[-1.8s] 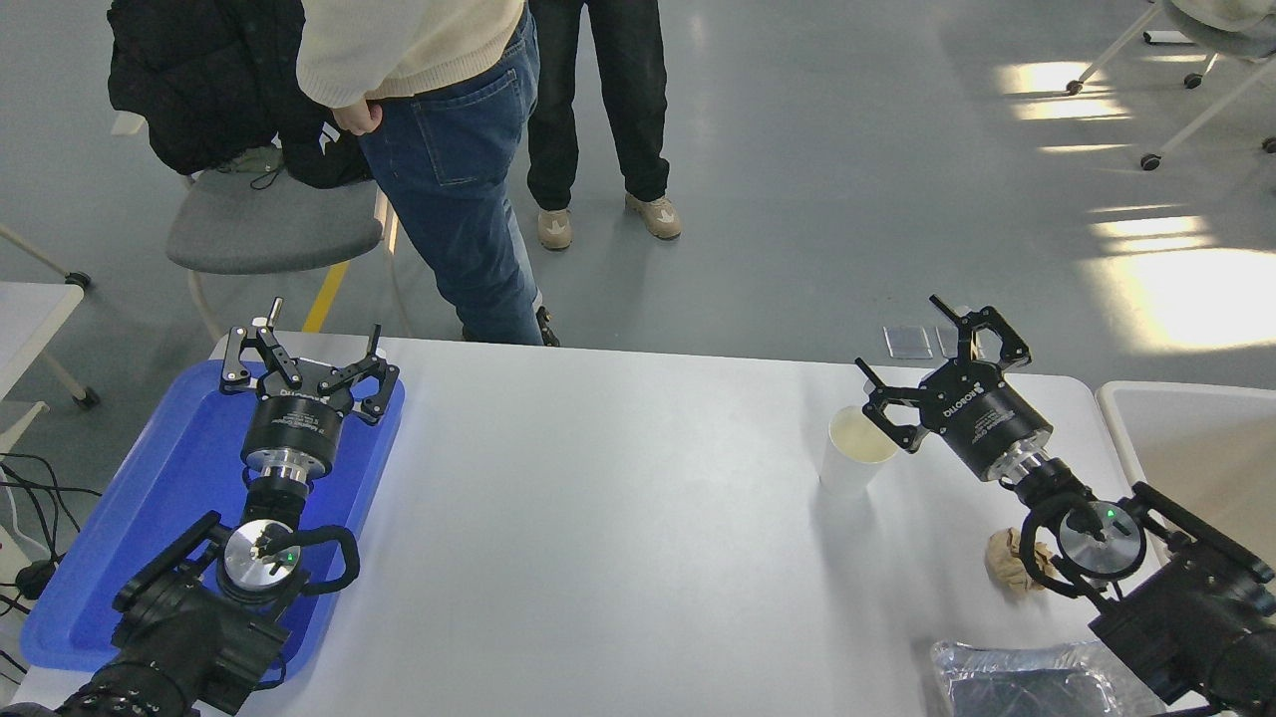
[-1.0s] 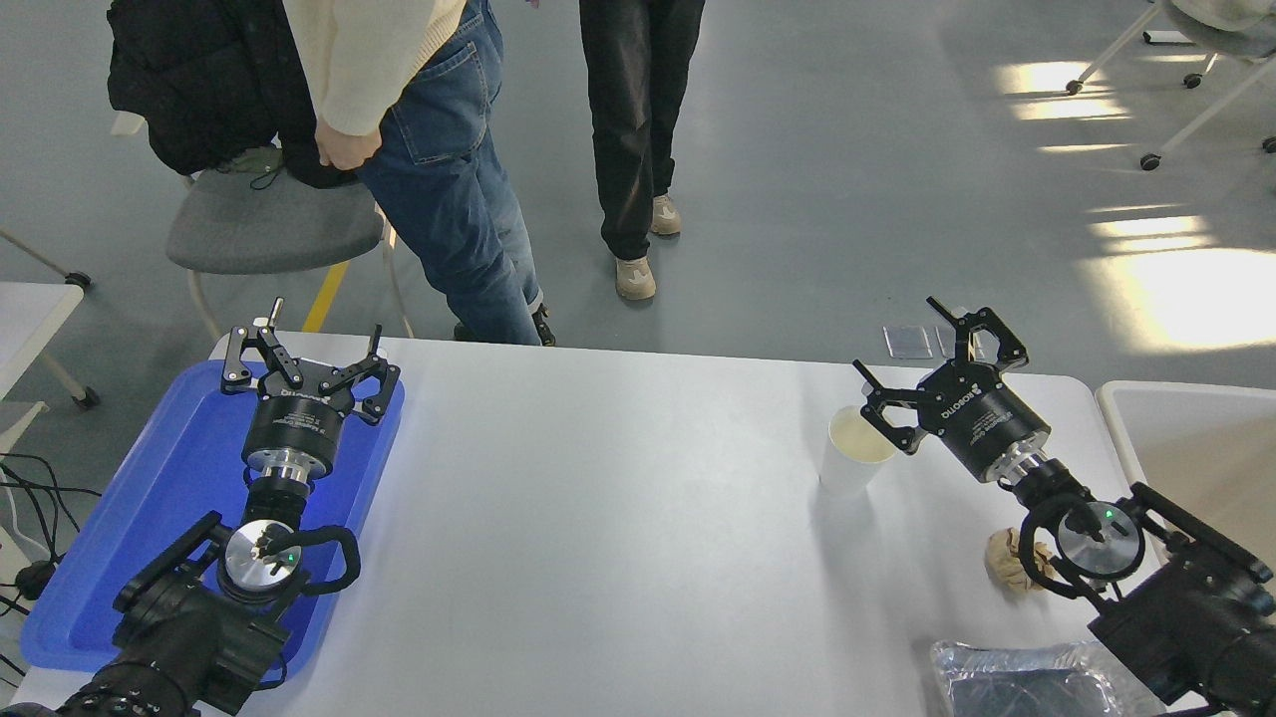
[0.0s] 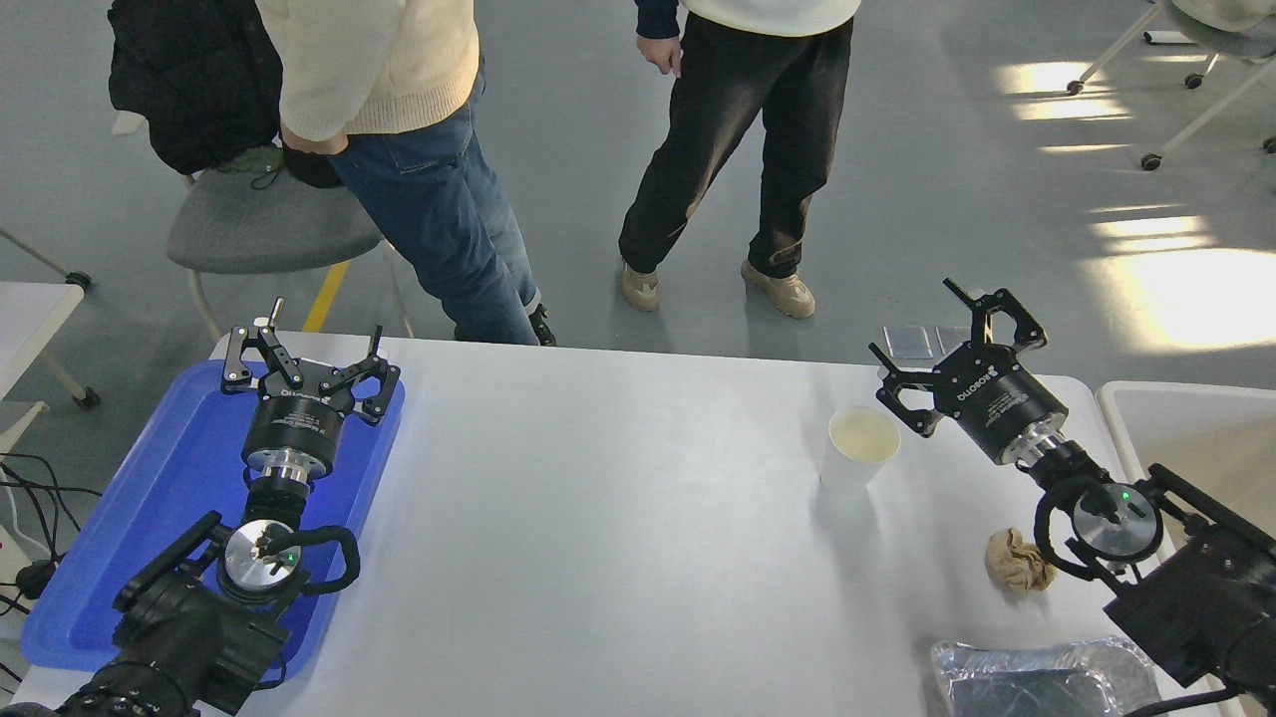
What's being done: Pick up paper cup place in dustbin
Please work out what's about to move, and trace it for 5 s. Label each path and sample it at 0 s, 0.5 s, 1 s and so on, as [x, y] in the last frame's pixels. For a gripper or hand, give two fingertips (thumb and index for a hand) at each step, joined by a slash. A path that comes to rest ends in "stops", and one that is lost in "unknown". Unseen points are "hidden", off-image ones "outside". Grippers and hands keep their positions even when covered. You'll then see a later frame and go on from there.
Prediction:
left hand of person in cream sweater: outside outside outside [112, 159]/[110, 182] [114, 209]/[99, 241] [116, 333]/[101, 347] [147, 282]/[141, 306] [176, 270]/[162, 292] [189, 268]/[169, 289] [246, 277]/[238, 301] [275, 252]/[272, 272]
right hand of person in cream sweater: [345, 141]/[327, 153] [345, 195]/[327, 208] [323, 205]/[312, 224] [281, 202]/[274, 228] [267, 226]/[259, 255] [321, 312]/[301, 328] [335, 274]/[317, 294] [359, 243]/[344, 260] [372, 218]/[359, 233] [284, 215]/[286, 247] [275, 225]/[269, 255]
hand of person in black trousers: [678, 68]/[664, 74] [725, 85]/[711, 87] [786, 159]/[769, 160] [817, 153]/[802, 158] [794, 76]/[783, 87] [741, 74]/[731, 80] [730, 70]/[720, 76] stops
robot's right gripper: [938, 286]/[871, 345] [951, 256]/[892, 327] [919, 212]/[884, 298] [922, 229]/[924, 316] [917, 346]/[969, 403] [921, 439]/[998, 461] [922, 473]/[1010, 464] [922, 466]/[1015, 443] [883, 477]/[984, 478] [877, 471]/[979, 482] [881, 453]/[987, 460]

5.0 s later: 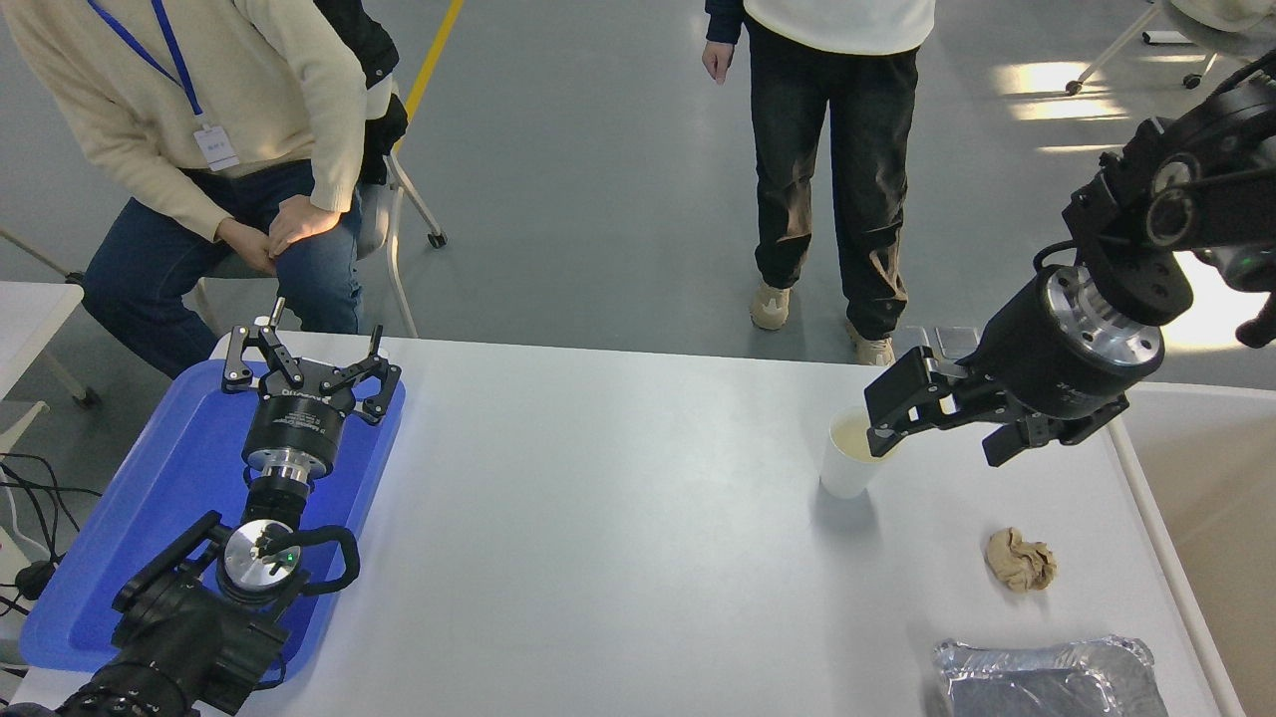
white paper cup: [857, 452] [857, 452] [857, 452] [857, 452] [857, 452] [857, 452] [857, 452] [857, 452] [859, 452] [859, 439] [864, 402]
robot's right gripper: [881, 452]/[987, 459] [880, 385]/[984, 389] [884, 324]/[977, 319] [877, 338]/[961, 331] [884, 376]/[962, 368] [883, 407]/[959, 400] [871, 430]/[944, 424] [874, 441]/[917, 438] [891, 441]/[891, 441] [884, 435]/[884, 435] [893, 391]/[893, 391]

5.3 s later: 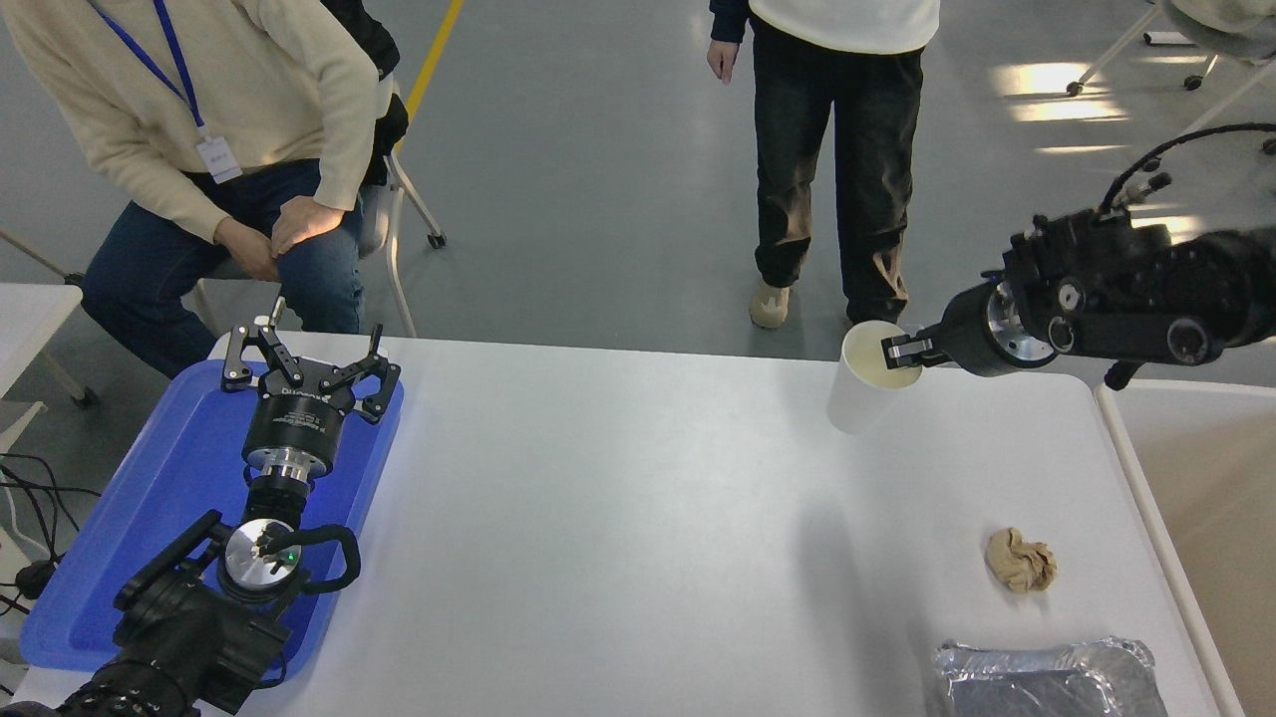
white paper cup: [871, 376] [885, 353] [909, 333] [946, 324] [1033, 306] [1166, 285] hidden hidden [1266, 492] hidden hidden
left hand of person in cream sweater: [277, 255]/[273, 275] [269, 240]/[271, 259] [248, 207]/[259, 225] [203, 152]/[222, 170] [207, 145]/[230, 165] [199, 103]/[219, 120] [202, 82]/[209, 95] [217, 71]/[225, 84] [250, 85]/[261, 103] stops
right hand of person in cream sweater: [277, 225]/[271, 255] [277, 230]/[275, 263] [276, 242]/[280, 278] [270, 259]/[282, 292] [250, 230]/[259, 258] [213, 186]/[210, 208] [240, 192]/[236, 214] stops
robot's right gripper: [901, 361]/[901, 361] [911, 331]/[911, 331] [949, 305]/[949, 305] [983, 296]/[983, 296] [1070, 277]/[1070, 277] outside outside outside outside outside [1245, 429]/outside

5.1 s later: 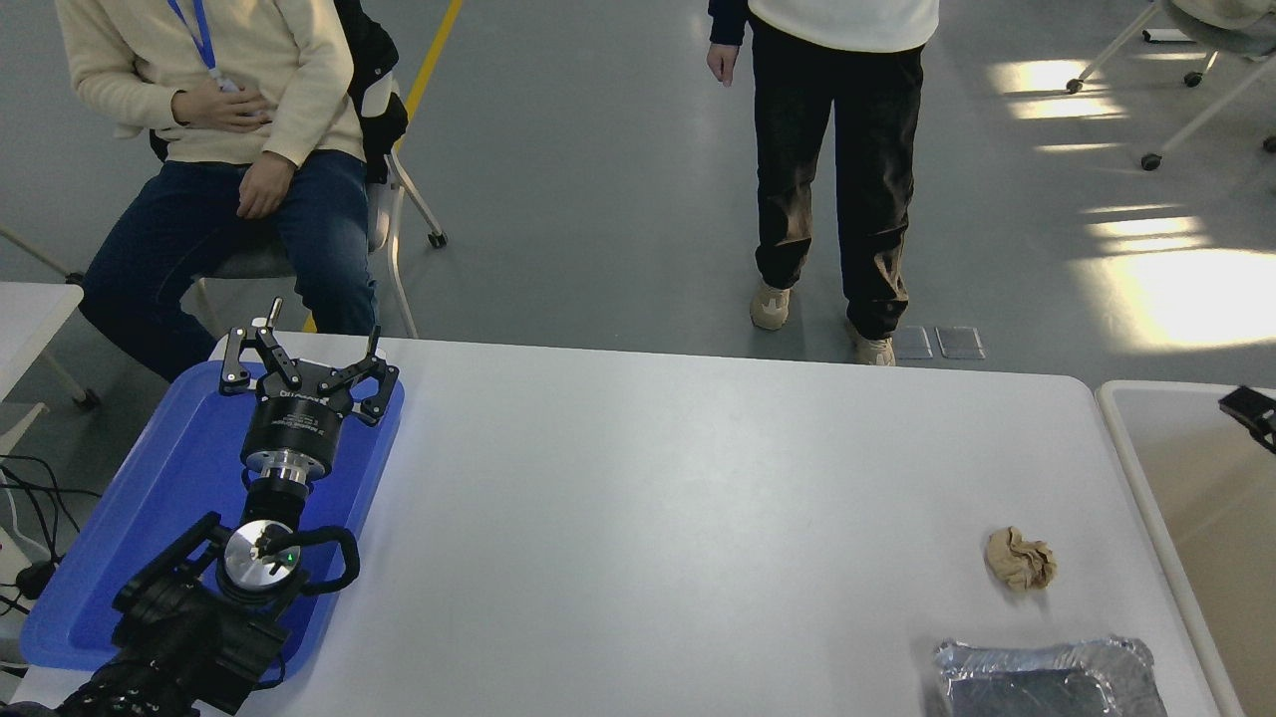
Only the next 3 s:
robot's right gripper: [1235, 394]/outside [1123, 225]/[1184, 277] [966, 277]/[1045, 295] [879, 400]/[961, 385] [859, 425]/[948, 424] [881, 430]/[977, 440] [906, 446]/[1005, 467]

